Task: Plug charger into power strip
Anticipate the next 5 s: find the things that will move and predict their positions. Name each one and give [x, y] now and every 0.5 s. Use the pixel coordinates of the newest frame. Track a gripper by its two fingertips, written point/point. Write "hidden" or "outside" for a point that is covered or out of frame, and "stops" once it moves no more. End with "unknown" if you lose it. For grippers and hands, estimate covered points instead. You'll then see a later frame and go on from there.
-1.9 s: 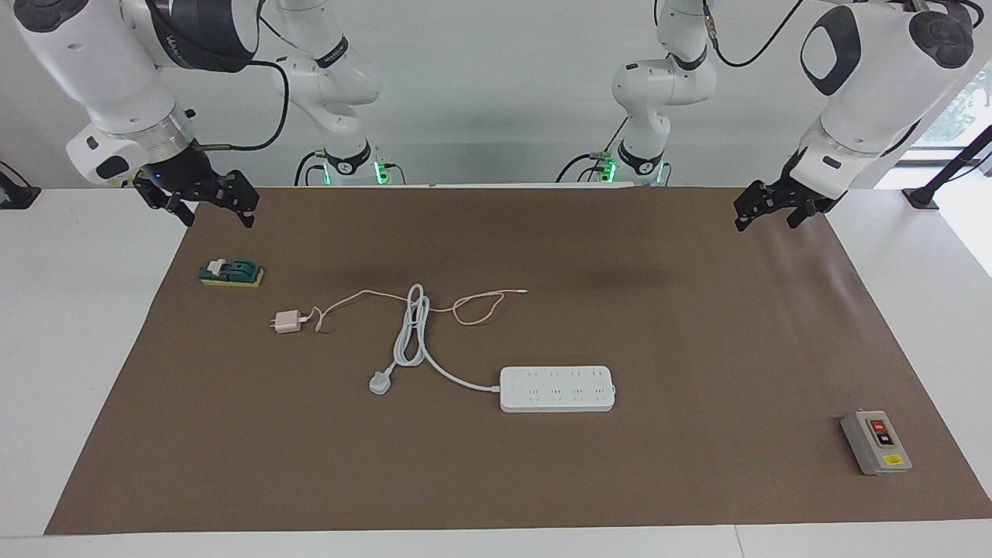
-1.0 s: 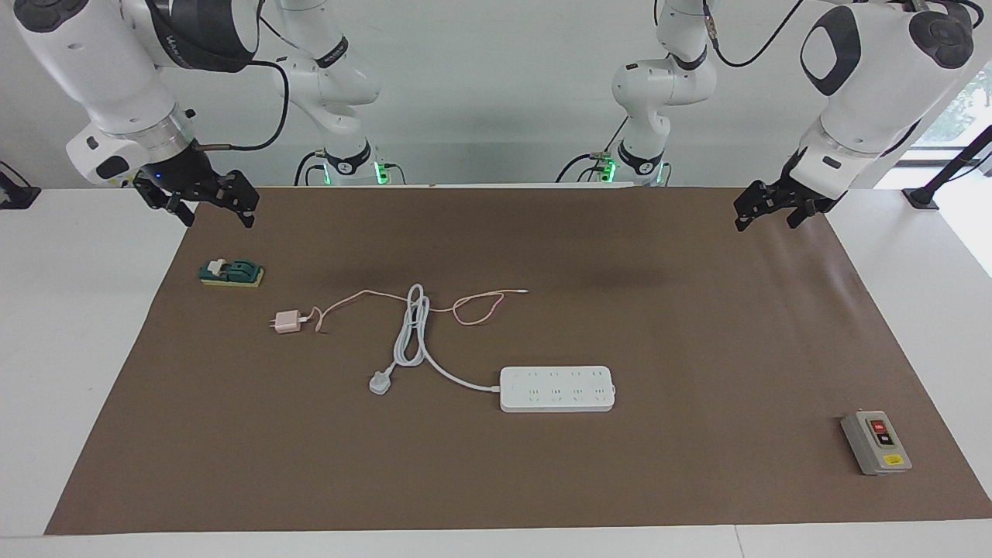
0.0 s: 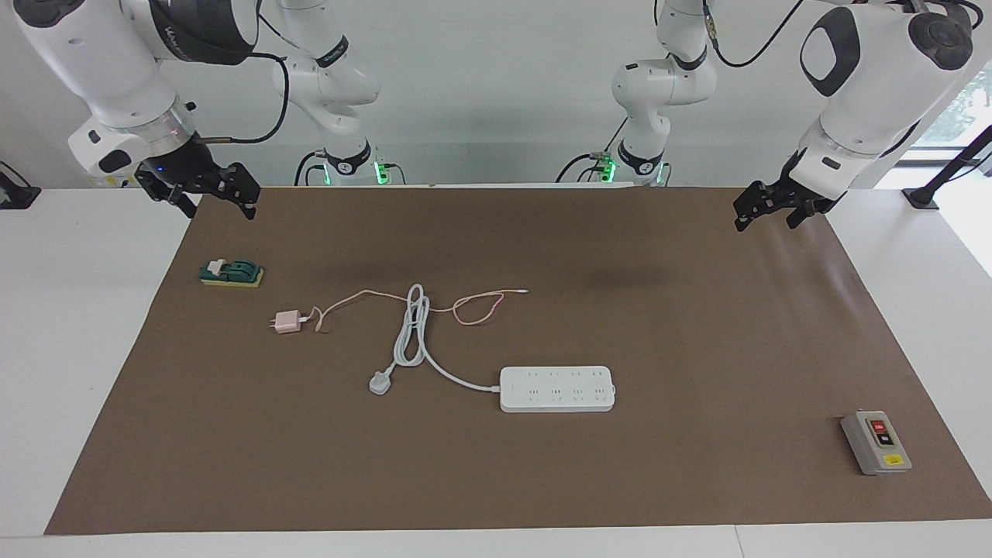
robot's left gripper: [742, 226]/[790, 223] [744, 226]/[792, 223] [744, 226]/[792, 222] [741, 226]/[789, 223] [733, 227]/[782, 225] [723, 231]/[772, 230] [721, 231]/[771, 230] [709, 231]/[758, 231] stops
robot's right gripper: [194, 213]/[250, 215] [188, 208]/[243, 210] [176, 207]/[218, 227] [188, 204]/[196, 241] [208, 229]/[199, 270] [241, 273]/[233, 314] [268, 299]/[270, 337] [282, 310]/[281, 348] [289, 305]/[289, 342] [283, 303]/[279, 339] [282, 303]/[278, 338]

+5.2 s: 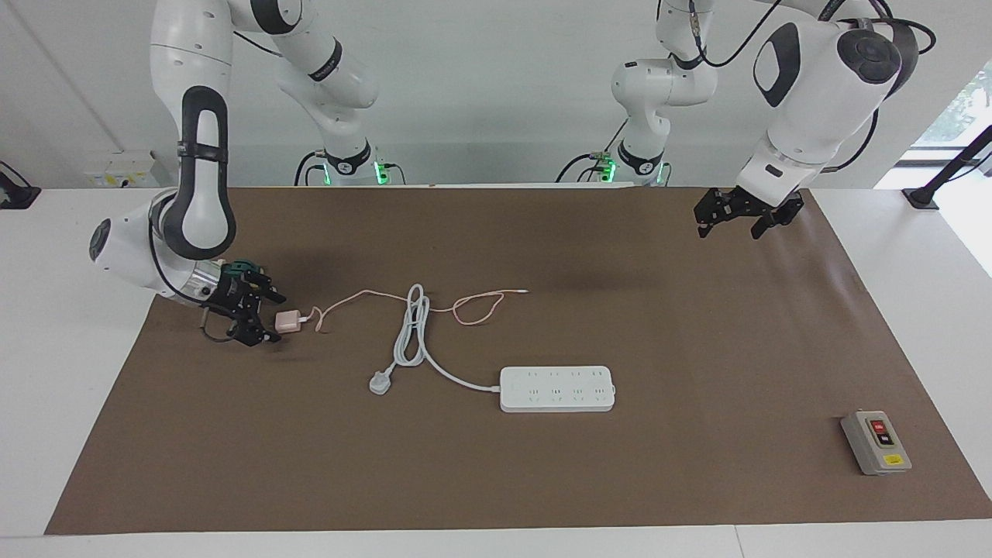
pink charger with cable: [287, 322] [288, 320] [288, 318] [276, 318] [282, 307] [345, 305] [426, 309] [465, 300] [493, 290] [513, 286] [525, 283]
robot's left gripper: [705, 233]/[754, 233] [705, 233]/[754, 233] [705, 233]/[754, 233] [695, 232]/[744, 233] [697, 233]/[743, 235] [677, 239]/[704, 252] [647, 252]/[657, 271] [590, 263]/[591, 281] [570, 267]/[569, 286] [548, 266]/[548, 285] [550, 280]/[547, 299]
robot's right gripper: [283, 303]/[278, 339] [286, 308]/[284, 337] [286, 314]/[286, 331] [266, 316]/[265, 334] [281, 298]/[279, 319] [370, 301]/[366, 324] [429, 300]/[423, 323] [474, 287]/[472, 309] [497, 281]/[495, 303] [515, 278]/[512, 300] [522, 275]/[519, 296]

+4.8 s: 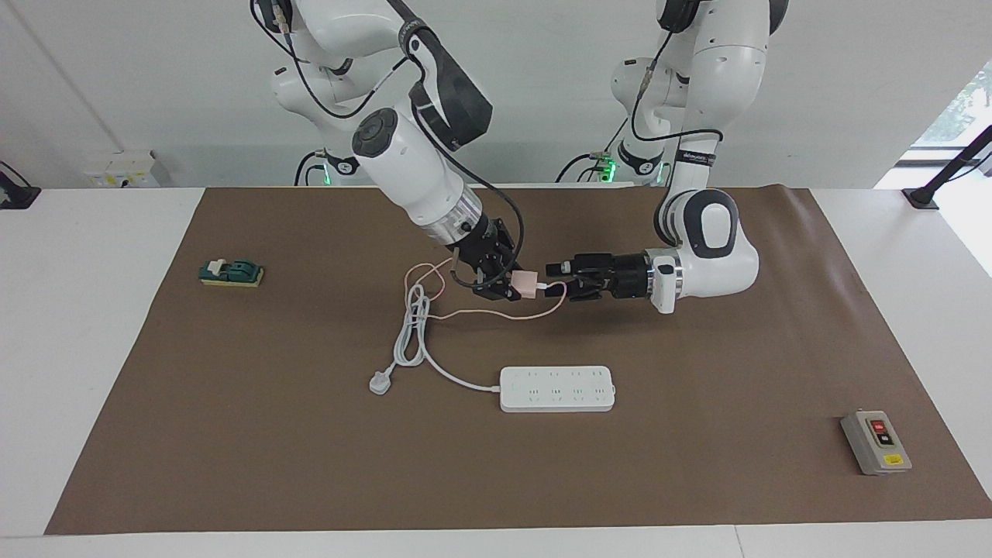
pink charger with cable: [524, 284] [527, 282] [527, 281] [527, 282] [527, 282] [528, 282] [533, 284] [541, 288] [563, 307] [588, 331] [616, 354]
robot's left gripper: [550, 275]/[548, 293] [544, 281]/[542, 300] [533, 276]/[531, 294] [531, 277]/[530, 290] [529, 278]/[528, 288] [529, 278]/[528, 286] [532, 279]/[534, 285] [543, 288]/[552, 298] [555, 299]/[566, 311] [588, 325]/[597, 339] [615, 346]/[624, 360]
robot's right gripper: [520, 275]/[518, 297] [523, 274]/[521, 295] [522, 274]/[520, 295] [522, 274]/[519, 295] [522, 274]/[519, 296] [523, 274]/[520, 295] [519, 261]/[512, 303] [491, 270]/[483, 314] [430, 286]/[421, 329] [317, 280]/[311, 321] [237, 239]/[252, 271]

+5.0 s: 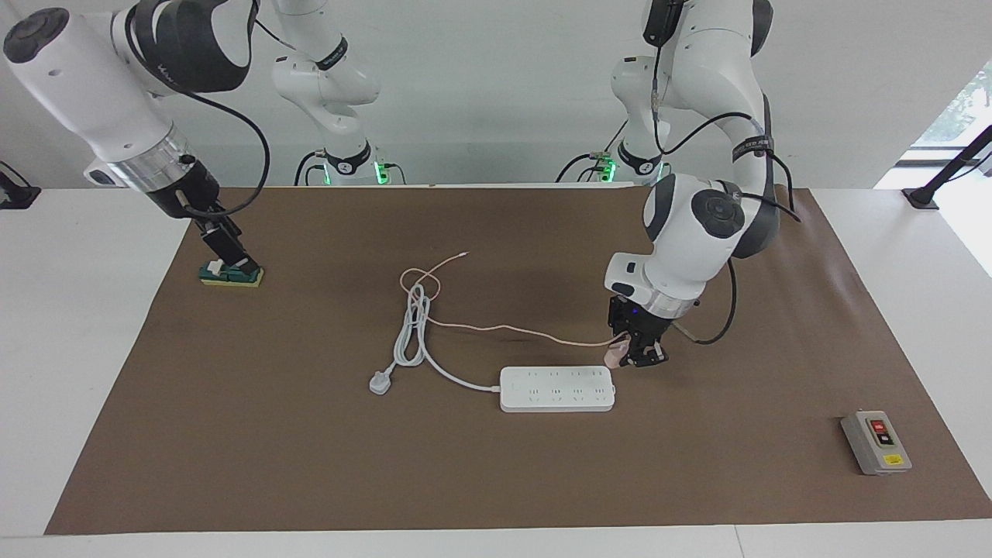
pink charger with cable: [617, 355] [614, 381] [609, 380] [605, 374] [598, 367] stops
robot's left gripper: [616, 347]/[625, 361] [614, 376]/[623, 391] [610, 373]/[617, 388] [604, 365]/[611, 379] stops
robot's right gripper: [236, 237]/[252, 269] [219, 188]/[259, 203] [221, 187]/[270, 195] [204, 195]/[260, 200] [204, 199]/[261, 199] [207, 196]/[264, 194] stops

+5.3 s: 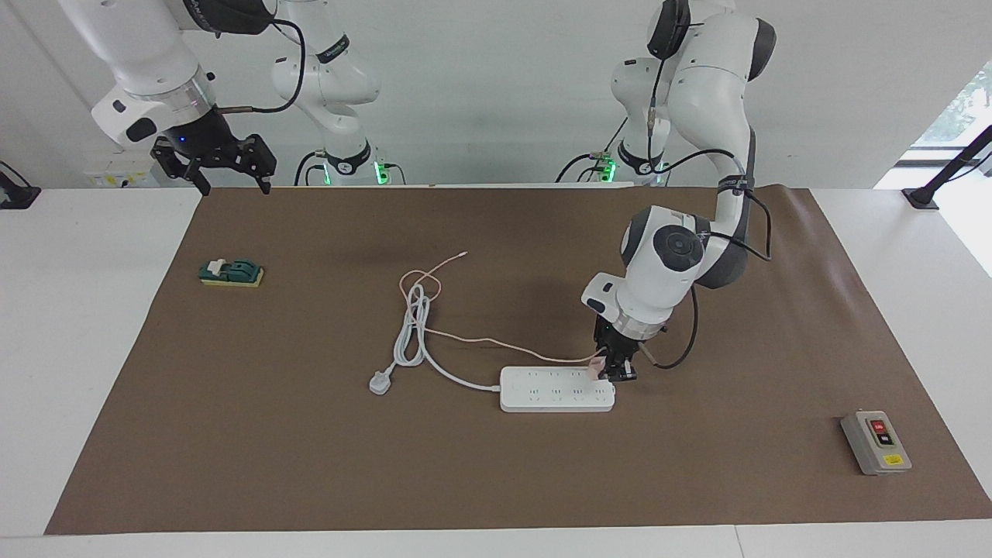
robot's left gripper: [600, 363]/[605, 377] [600, 363]/[605, 377] [600, 367]/[603, 380] [600, 367]/[603, 380] [599, 360]/[605, 390] [608, 357]/[619, 399] [609, 362]/[618, 394] [608, 365]/[612, 379] [609, 365]/[611, 380] [615, 362]/[620, 393] [628, 337]/[646, 380]

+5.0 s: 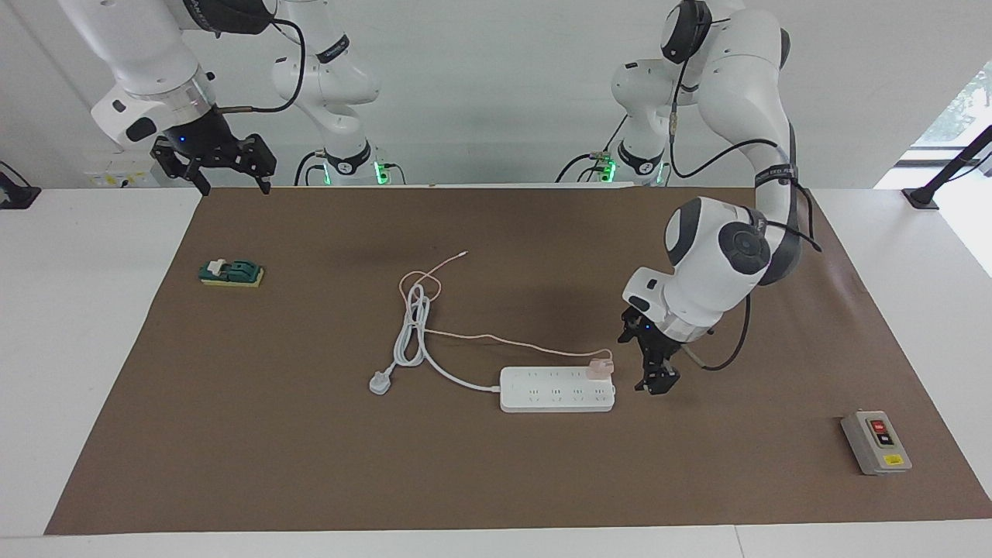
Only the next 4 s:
robot's left gripper: [628, 336]/[647, 379] [679, 278]/[722, 310] [723, 262]/[771, 260] [734, 259]/[778, 250] [752, 245]/[796, 234] [744, 226]/[791, 216] stops

